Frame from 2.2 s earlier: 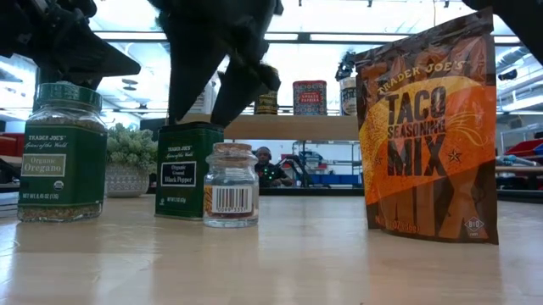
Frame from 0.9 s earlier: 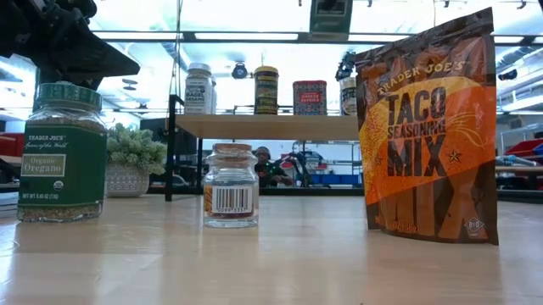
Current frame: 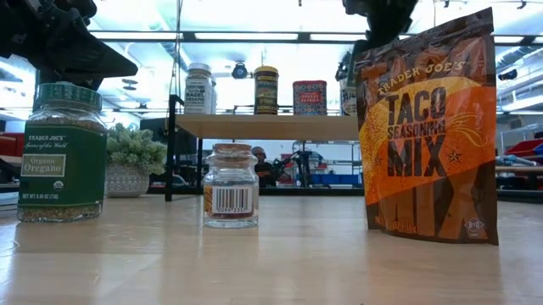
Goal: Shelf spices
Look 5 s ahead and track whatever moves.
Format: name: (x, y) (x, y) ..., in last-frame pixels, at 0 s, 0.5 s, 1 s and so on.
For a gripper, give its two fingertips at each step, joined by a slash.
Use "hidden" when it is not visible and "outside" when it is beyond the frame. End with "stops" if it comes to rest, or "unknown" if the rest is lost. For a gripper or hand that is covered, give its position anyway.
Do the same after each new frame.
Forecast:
green black pepper tin: (370, 66) (344, 90) (331, 70) (322, 93) stops
robot's right gripper: (363, 69)/(362, 73) (340, 94)/(338, 97) (325, 71)/(324, 74) (318, 95)/(316, 97) (318, 90)/(316, 92) (316, 89)/(315, 91) (317, 91)/(316, 93) (321, 78)/(320, 80) (333, 48)/(335, 58) (339, 43)/(346, 59) (274, 30)/(285, 48)

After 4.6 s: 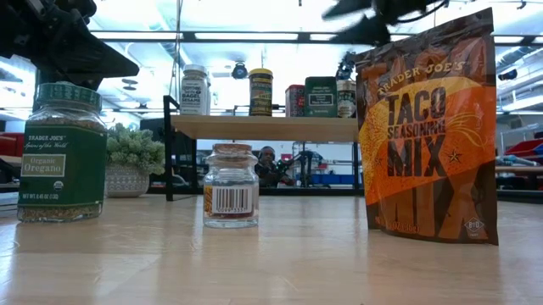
robot's right gripper: (322, 22)/(328, 42) (273, 37)/(284, 55) (282, 60)/(297, 75) (288, 68)/(303, 81) (290, 67)/(305, 73) (292, 68)/(299, 65) (289, 69)/(297, 63) (288, 75)/(295, 70) (290, 87)/(296, 81) (287, 78)/(295, 72) (297, 82)/(301, 76)

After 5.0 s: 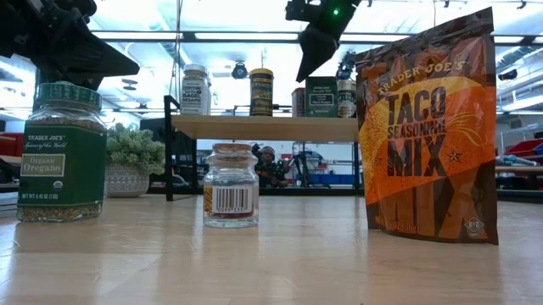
orange taco seasoning pouch: (429, 136) (429, 136) (429, 136) (429, 136) (429, 136) (429, 136) (429, 136) (429, 136) (429, 136) (429, 136) (391, 142)
robot's right gripper: (297, 82)/(301, 76) (299, 86)/(304, 79) (292, 83)/(298, 77) (312, 38)/(319, 35) (384, 19)/(392, 28) (367, 71)/(376, 84) (411, 29)/(398, 68) (491, 24)/(476, 51) outside/(530, 77) outside/(511, 134) (420, 109)/(401, 137)

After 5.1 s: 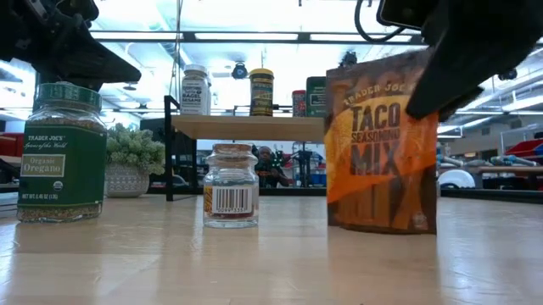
orange taco seasoning pouch: (382, 144) (373, 123) (364, 102) (356, 86) (357, 91) stops
robot's left gripper: (139, 75)/(139, 75) (140, 73)/(140, 73) (141, 73)/(141, 73) (143, 72)/(143, 72) (143, 72)/(143, 72) (143, 72)/(143, 72) (142, 71)/(142, 71) (144, 70)/(143, 68) (144, 79)/(139, 60) (95, 56)/(77, 29) (40, 111)/(9, 96)
robot's right gripper: (408, 117)/(398, 130) (378, 59)/(378, 59) (380, 53)/(380, 53) (358, 70)/(358, 70) (359, 79)/(360, 80) (366, 62)/(368, 64) (410, 48)/(411, 54) (419, 89)/(417, 97) (403, 103)/(402, 111) (403, 128)/(402, 134) (403, 130)/(402, 136)

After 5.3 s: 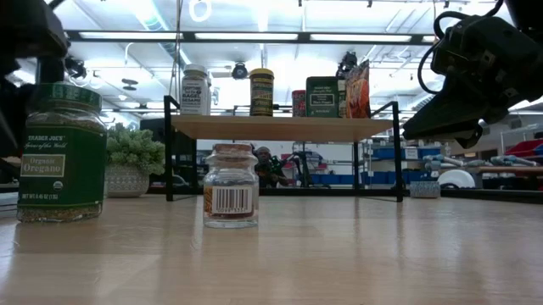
green-lidded oregano jar: (64, 154) (145, 157) (216, 160) (216, 160) (212, 161) (210, 162) (216, 162) stops
robot's left gripper: (42, 161)/(14, 154) (126, 152)/(113, 141) (175, 149)/(171, 135) (174, 157)/(170, 148) (185, 154)/(183, 147) (187, 152)/(185, 143) (191, 143)/(189, 133) (181, 154)/(176, 142) (184, 155)/(184, 138) (190, 164)/(194, 141) (194, 159)/(195, 135)
robot's right gripper: (403, 130)/(402, 136) (403, 130)/(402, 136) (402, 130)/(402, 136) (356, 114)/(355, 117) (244, 130)/(244, 130) (246, 154)/(246, 154) (237, 149)/(237, 149) (250, 163)/(250, 163) (264, 165)/(264, 165) (294, 156)/(294, 156) (339, 121)/(339, 121)

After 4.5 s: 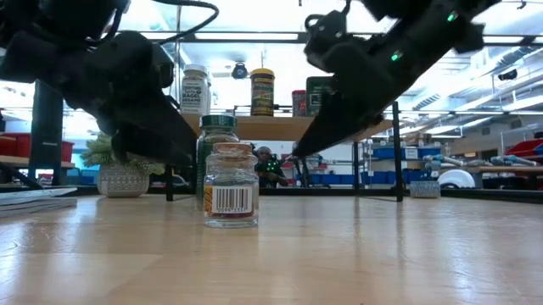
green-lidded oregano jar: (218, 163) (218, 163) (218, 163) (218, 163) (218, 163) (218, 163) (218, 163) (209, 162) (164, 177) (137, 188) (137, 188)
robot's left gripper: (190, 164)/(194, 141) (194, 159)/(195, 135) (207, 124)/(209, 107) (215, 120)/(217, 100) (231, 125)/(235, 110) (244, 120)/(247, 102) (253, 118)/(259, 92) (218, 138)/(235, 118) (217, 158)/(229, 143) (217, 115)/(228, 113) (184, 95)/(193, 91)
robot's right gripper: (294, 156)/(294, 156) (339, 121)/(339, 121) (371, 129)/(371, 129) (373, 130)/(373, 130) (377, 129)/(377, 129) (376, 129)/(376, 129) stops

